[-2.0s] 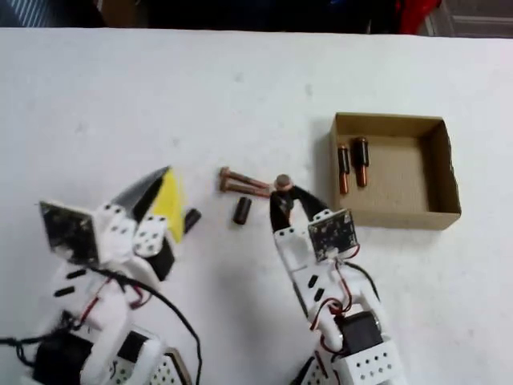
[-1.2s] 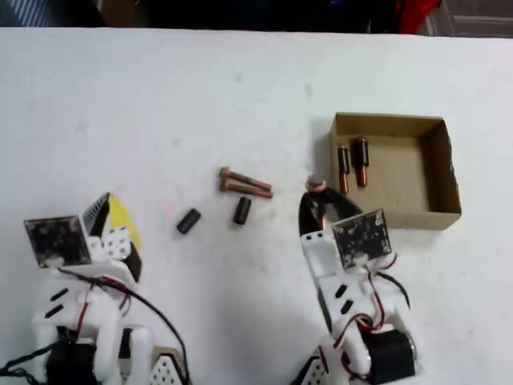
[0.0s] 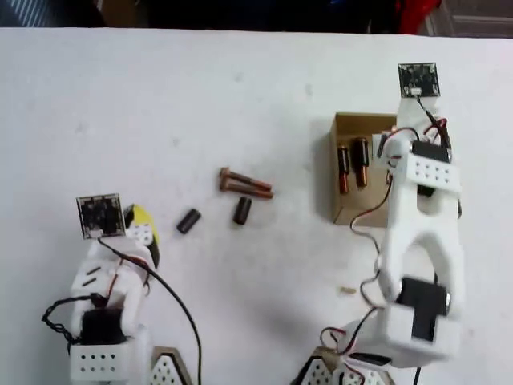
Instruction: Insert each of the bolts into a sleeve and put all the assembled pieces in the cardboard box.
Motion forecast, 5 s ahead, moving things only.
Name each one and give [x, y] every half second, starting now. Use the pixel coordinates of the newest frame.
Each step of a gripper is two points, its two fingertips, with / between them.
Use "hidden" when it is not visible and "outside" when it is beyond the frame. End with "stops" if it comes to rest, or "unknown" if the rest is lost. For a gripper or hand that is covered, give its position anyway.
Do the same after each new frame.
copper bolt: hidden [380, 165] [378, 165] [375, 165] [372, 165] stops
black sleeve: [242, 210] [242, 210] [242, 210] [242, 210] [242, 210] [242, 210] [242, 210] [242, 210] [245, 210] [253, 211] [261, 211]
right gripper: [386, 151]/[400, 151] [373, 158]/[387, 157] [368, 156]/[392, 153] [328, 166]/[351, 161] [288, 176]/[311, 170] [248, 186]/[270, 178] [243, 194]/[264, 190] [237, 203]/[258, 202] [237, 208]/[256, 208] [245, 209]/[262, 207] [253, 210]/[268, 206]

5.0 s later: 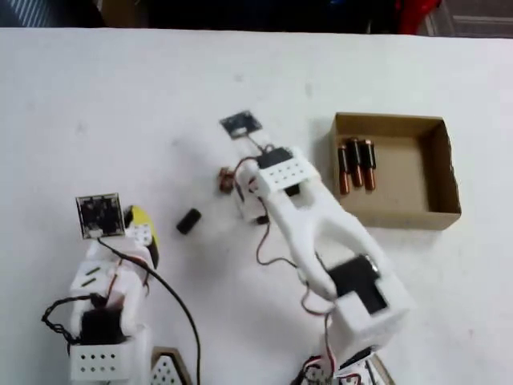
black sleeve: [261, 211] [277, 200] [289, 196] hidden [293, 220] [294, 214] stops
left gripper: [131, 205]/[134, 205] [132, 208]/[135, 208] [132, 210]/[135, 210] [130, 211]/[133, 211] [132, 195]/[136, 195] [177, 187]/[181, 187] [197, 175]/[202, 175] [202, 170]/[209, 170] [201, 166]/[215, 163] [206, 165]/[225, 157] [211, 164]/[236, 151]
right gripper: [253, 210]/[268, 206] [269, 200]/[284, 194] [281, 197]/[295, 189] [285, 218]/[301, 211] [285, 220]/[301, 213] [285, 213]/[301, 206] stops

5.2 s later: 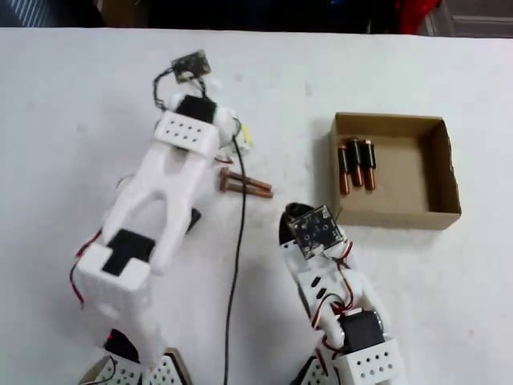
copper bolt: [244, 179] [244, 179] [245, 178] [247, 178] [248, 178] [248, 178] [248, 177] [248, 177] [245, 177] [237, 170] [228, 149]
copper bolt: [245, 189] [245, 189] [246, 189] [246, 189] [246, 189] [246, 191] [246, 193] [246, 193] [244, 198] [241, 201] [241, 201]
left gripper: [212, 164]/[240, 149] [216, 172]/[239, 155] [217, 176]/[237, 160] [222, 176]/[240, 160] [229, 177]/[247, 160] [233, 181]/[250, 165] [232, 181]/[247, 166] [230, 173]/[241, 163] [232, 171]/[239, 164] [227, 162]/[235, 157] [222, 137]/[231, 136]

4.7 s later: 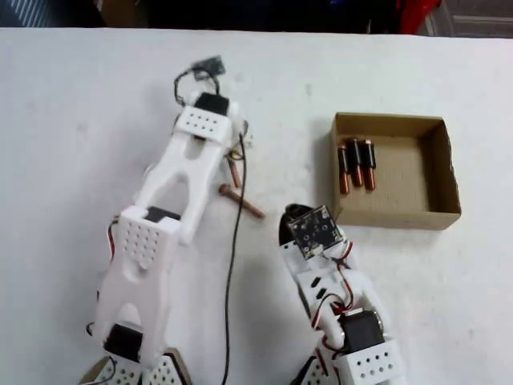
black sleeve: [294, 216] [294, 213] [282, 210] [281, 204] [272, 199] [252, 199] [243, 201] stops
copper bolt: [232, 164] [225, 139] [242, 119] [224, 121] [211, 128] [208, 136] [227, 146] [237, 158] [239, 162] [239, 165] [241, 172]
left gripper: [224, 154]/[232, 151] [220, 126]/[230, 126] [237, 103]/[248, 104] [218, 102]/[230, 103] [206, 105]/[218, 106] [203, 112]/[217, 114] [219, 127]/[236, 129] [228, 139]/[246, 143] [230, 143]/[249, 147] [230, 147]/[249, 151] [231, 154]/[250, 159]
right gripper: [285, 215]/[301, 208] [285, 212]/[301, 205] [271, 208]/[288, 200] [270, 202]/[287, 193] [262, 197]/[279, 188] [243, 198]/[259, 187] [234, 201]/[250, 189] stops

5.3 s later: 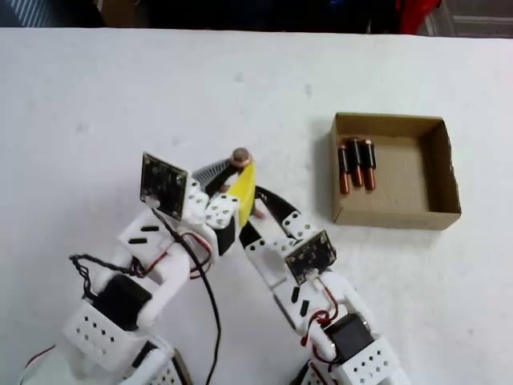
black sleeve: [246, 200] [247, 199] [248, 199] [249, 199] [258, 197] [266, 204] [278, 205] [306, 194] [335, 172] [362, 156] hidden
copper bolt: [243, 176] [246, 191] [247, 197] [250, 203] [258, 201] [268, 208] [279, 210] [307, 198] [337, 177] [363, 163] hidden
left gripper: [232, 160]/[252, 164] [235, 173]/[259, 178] [232, 167]/[265, 176] [223, 152]/[260, 162] [171, 145]/[188, 151] [109, 158]/[113, 160] [91, 170]/[95, 172] [86, 175]/[90, 176] [105, 190]/[109, 191] [132, 216]/[136, 217] [142, 238]/[146, 238]
right gripper: [238, 198]/[254, 188] [239, 198]/[255, 188] [239, 198]/[256, 188] [240, 197]/[257, 187] [248, 194]/[266, 184] [255, 201]/[273, 191] [265, 202]/[285, 191] [293, 189]/[316, 180] [323, 167]/[346, 160] [353, 154]/[371, 149] [379, 157]/[395, 156]

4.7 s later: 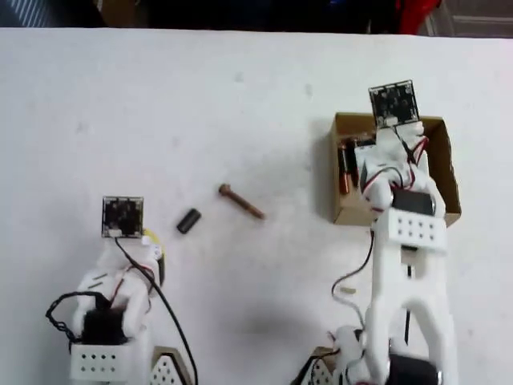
black sleeve: [374, 153] hidden hidden hidden hidden [396, 160] stops
copper bolt: [374, 160] hidden hidden hidden hidden [395, 168] stops
left gripper: [139, 227]/[143, 228] [143, 245]/[147, 245] [143, 245]/[147, 245] [143, 251]/[147, 251] [133, 256]/[137, 257] [117, 260]/[121, 259] [113, 261]/[117, 260] [102, 262]/[106, 261] stops
right gripper: [366, 152]/[382, 148] [389, 161]/[403, 160] [387, 160]/[407, 158] [360, 153]/[383, 147] [309, 163]/[329, 153] [250, 187]/[267, 171] [222, 204]/[235, 183] [216, 222]/[216, 200] [200, 233]/[192, 213] [199, 235]/[189, 216] [196, 229]/[184, 213]

